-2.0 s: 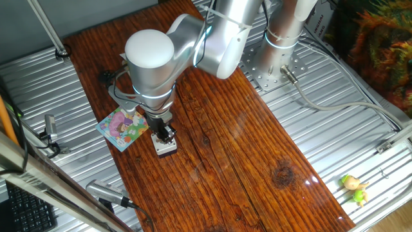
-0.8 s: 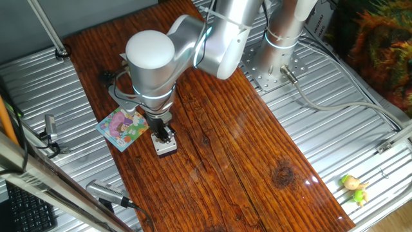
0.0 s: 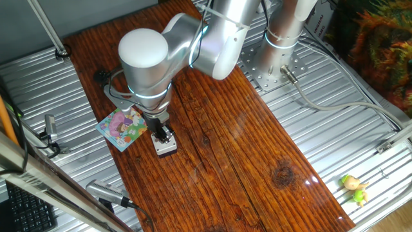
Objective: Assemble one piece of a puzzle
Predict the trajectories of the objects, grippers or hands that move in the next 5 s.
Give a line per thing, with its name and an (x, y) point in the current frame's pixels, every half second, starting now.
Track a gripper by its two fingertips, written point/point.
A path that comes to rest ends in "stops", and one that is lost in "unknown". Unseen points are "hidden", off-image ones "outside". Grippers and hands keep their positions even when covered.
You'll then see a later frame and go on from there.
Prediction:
small puzzle piece: (162, 137) (157, 128) (150, 123) (148, 122) (148, 122) (148, 122) (149, 123) (149, 123) (148, 123) (145, 126) (135, 124)
gripper: (163, 140)/(158, 135) (157, 130)/(152, 125) (149, 126)/(144, 121) (146, 125)/(141, 121) (146, 125)/(141, 120) (146, 125)/(141, 121) (146, 125)/(141, 121) (146, 125)/(141, 120) (146, 125)/(141, 120) (141, 129)/(137, 124) (133, 127)/(128, 122)

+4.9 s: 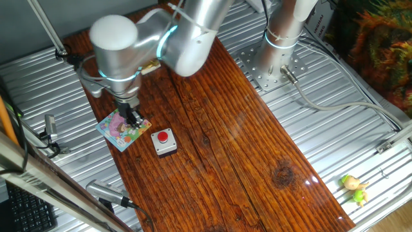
small puzzle piece: (137, 124) (127, 124) (121, 126) (117, 128) (115, 130) (114, 131) (113, 131) (112, 132) (113, 132) (116, 132) (120, 132)
gripper: (136, 128)/(131, 122) (126, 128)/(122, 122) (121, 130)/(117, 125) (118, 131)/(114, 125) (115, 132)/(112, 126) (115, 132)/(113, 126) (114, 132)/(113, 126) (114, 132)/(114, 126) (115, 133)/(114, 126) (120, 132)/(119, 126) (123, 133)/(122, 127)

